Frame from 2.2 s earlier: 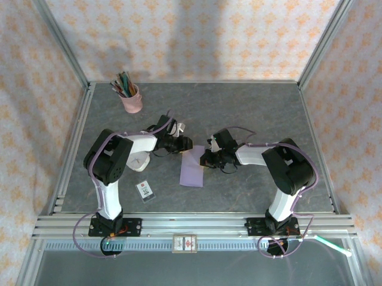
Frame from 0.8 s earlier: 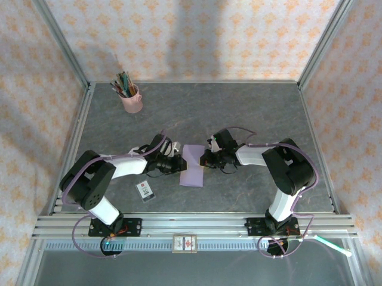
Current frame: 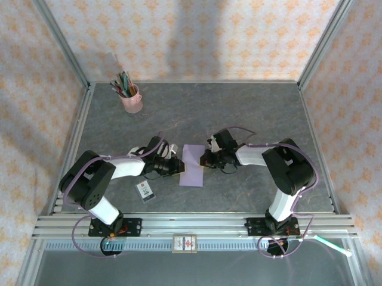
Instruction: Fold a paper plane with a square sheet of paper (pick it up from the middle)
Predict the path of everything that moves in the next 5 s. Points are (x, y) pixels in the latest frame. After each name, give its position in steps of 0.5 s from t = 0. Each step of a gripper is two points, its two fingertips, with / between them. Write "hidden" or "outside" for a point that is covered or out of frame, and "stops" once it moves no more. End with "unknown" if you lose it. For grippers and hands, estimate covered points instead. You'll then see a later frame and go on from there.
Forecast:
robot's left gripper: (183, 171)/(186, 170) (182, 173)/(184, 172) (185, 172)/(187, 172) (183, 177)/(184, 177) stops
robot's right gripper: (201, 165)/(201, 165) (201, 165)/(201, 165) (202, 165)/(202, 165) (202, 165)/(202, 165) (201, 164)/(202, 164) (206, 160)/(210, 161) (188, 156)/(189, 156) (181, 166)/(181, 166) (180, 165)/(180, 165) (180, 157)/(180, 157) (181, 153)/(181, 153)

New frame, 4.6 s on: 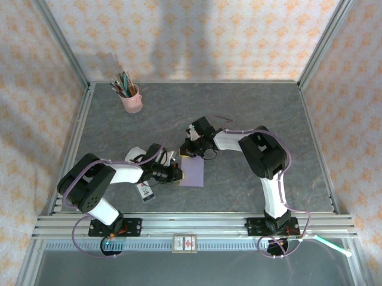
robot's left gripper: (183, 179)/(183, 179) (183, 179)/(183, 179) (183, 179)/(183, 179) (183, 179)/(183, 179) (183, 178)/(183, 178) (182, 177)/(184, 177) (185, 165)/(185, 165) (184, 171)/(184, 171) (183, 180)/(183, 180) (182, 184)/(182, 184) (180, 184)/(181, 183)
robot's right gripper: (181, 155)/(181, 155) (181, 152)/(181, 152) (181, 148)/(181, 148) (193, 132)/(193, 132) (183, 151)/(183, 151) (184, 155)/(184, 155) stops

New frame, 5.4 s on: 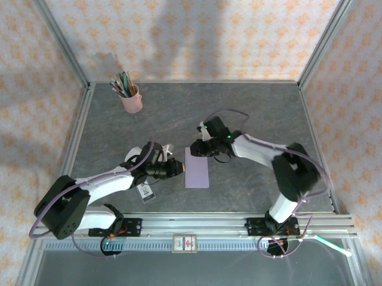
robot's left gripper: (183, 170)/(184, 169) (192, 167)/(193, 166) (191, 168)/(193, 168) (191, 168)/(193, 168) (191, 168)/(193, 168) (191, 168)/(193, 168) (191, 169)/(193, 168) (191, 169)/(193, 168) (191, 169)/(193, 168) (190, 166)/(194, 165) (191, 175)/(201, 180)
robot's right gripper: (192, 152)/(196, 152) (203, 172)/(211, 173) (199, 179)/(206, 180) (199, 182)/(206, 182) (198, 181)/(205, 181) (196, 179)/(204, 180) (194, 174)/(203, 175) (197, 168)/(205, 169) (200, 164)/(204, 165) (202, 164)/(202, 164) (201, 167)/(201, 167)

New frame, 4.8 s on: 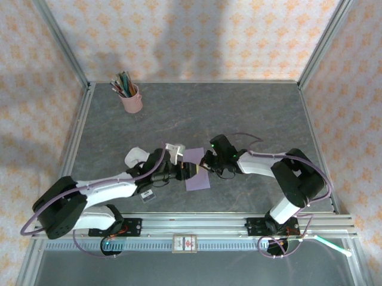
purple folded paper: (196, 169) (196, 170) (196, 170) (196, 171) (199, 174) stops
robot's left gripper: (190, 166)/(198, 167) (195, 180)/(206, 189) (200, 178)/(207, 182) (203, 179)/(204, 180) (206, 183)/(207, 183) (205, 186)/(205, 186) (202, 184)/(202, 184) (195, 180)/(196, 180) stops
robot's right gripper: (201, 165)/(201, 165) (201, 167)/(201, 167) (201, 167)/(201, 167) (201, 167)/(201, 167) (208, 156)/(212, 160) (204, 159)/(206, 161) stops

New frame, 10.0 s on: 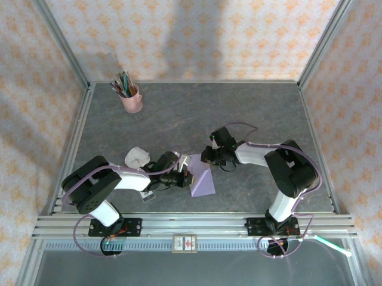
robot's right gripper: (203, 160)/(205, 160) (203, 160)/(205, 160) (203, 160)/(205, 160) (203, 160)/(205, 160) (203, 160)/(205, 160) (203, 160)/(205, 160) (202, 159)/(205, 160) (202, 154)/(206, 155) (201, 177)/(202, 177) (192, 189)/(192, 189) (189, 191)/(189, 191)

